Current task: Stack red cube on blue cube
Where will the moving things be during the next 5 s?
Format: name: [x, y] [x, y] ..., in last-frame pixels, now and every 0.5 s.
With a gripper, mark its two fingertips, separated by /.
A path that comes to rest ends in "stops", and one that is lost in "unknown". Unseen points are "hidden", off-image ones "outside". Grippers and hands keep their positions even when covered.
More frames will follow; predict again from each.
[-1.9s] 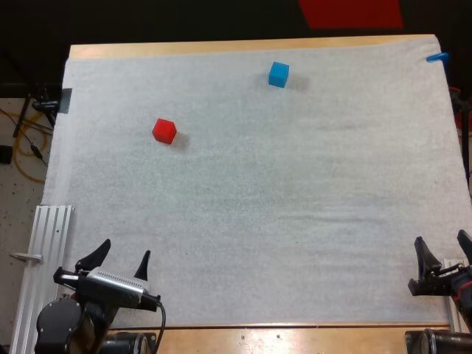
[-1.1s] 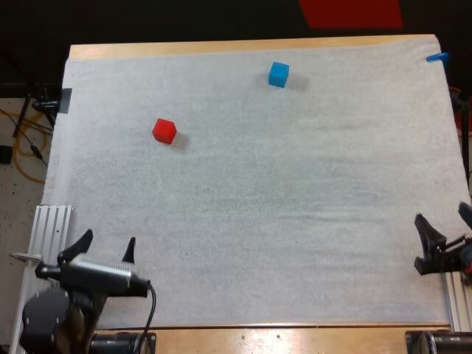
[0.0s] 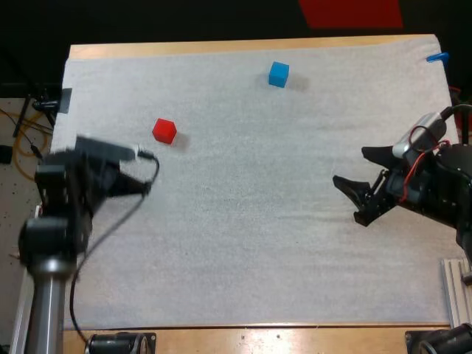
red cube: [164, 131] [164, 131] [164, 131] [164, 131] [176, 136] [204, 149] [233, 161] [244, 166] stops
robot's left gripper: [115, 155]/[115, 155] [105, 121]/[105, 121] [134, 105]/[134, 105] [142, 111]/[142, 111] [160, 126]/[160, 126] [205, 135]/[205, 135] [249, 151]/[249, 151] [216, 133]/[216, 133] [197, 159]/[197, 159] [178, 192]/[178, 192] [173, 206]/[173, 206]
robot's right gripper: [337, 183]/[360, 148] [337, 183]/[360, 147] [337, 183]/[360, 147] [338, 182]/[361, 147] [338, 182]/[361, 147] [338, 182]/[361, 147] [338, 182]/[361, 147] [338, 175]/[363, 143] [338, 173]/[364, 142] [320, 170]/[343, 140] [271, 159]/[291, 130]

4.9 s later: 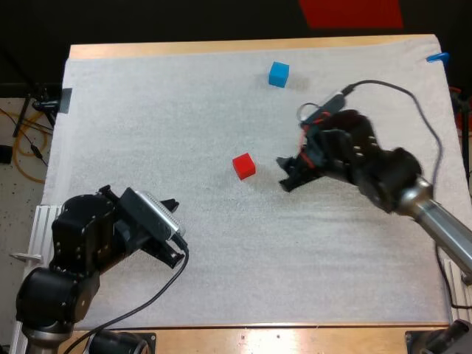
red cube: [244, 166] hidden hidden hidden hidden [266, 116] [314, 67] [337, 47] [327, 41] [313, 17] [299, 33]
robot's left gripper: [174, 205]/[174, 205] [169, 212]/[169, 212] [171, 217]/[171, 217] [171, 217]/[171, 217] [171, 217]/[171, 217] [171, 217]/[171, 217] [171, 217]/[171, 217] [171, 217]/[171, 217] [171, 217]/[171, 217] [173, 215]/[173, 215] [174, 210]/[174, 210]
robot's right gripper: [280, 163]/[300, 132] [242, 147]/[263, 121] [236, 162]/[257, 139] [233, 174]/[252, 152] [237, 170]/[250, 156] [256, 117]/[272, 101] [313, 67]/[332, 51] [334, 54]/[350, 36] [322, 47]/[335, 27] [309, 24]/[321, 4] [297, 43]/[306, 23]

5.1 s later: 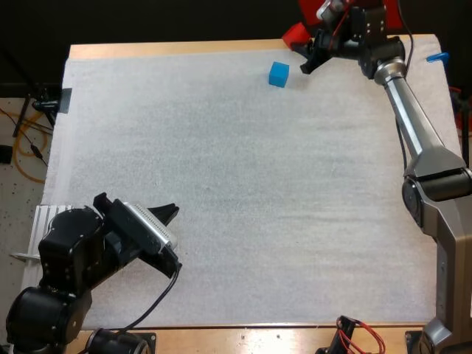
red cube: [296, 36] [277, 51] [279, 58] [280, 59] stops
robot's left gripper: [174, 210]/[174, 210] [174, 208]/[174, 208] [177, 201]/[177, 201] [177, 201]/[177, 201] [177, 201]/[177, 201] [177, 200]/[177, 200] [159, 175]/[159, 175] [136, 139]/[136, 139] [91, 101]/[91, 101] [89, 121]/[89, 121] [97, 198]/[97, 198]
robot's right gripper: [295, 44]/[303, 24] [279, 58]/[284, 39] [281, 66]/[286, 47] [280, 65]/[286, 47] [281, 65]/[287, 46] [281, 64]/[287, 44] [324, 6]/outside outside outside outside outside

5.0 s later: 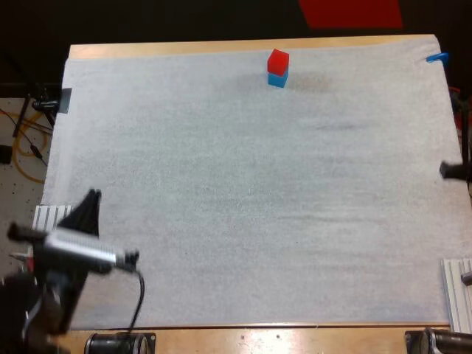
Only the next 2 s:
robot's left gripper: [97, 198]/[97, 198] [103, 264]/[103, 264] [117, 286]/[117, 286] [126, 268]/[126, 268] [129, 257]/[129, 257]
robot's right gripper: outside [461, 203]/outside [454, 245]/[470, 242] [449, 243]/[465, 240] [441, 244]/[456, 241]

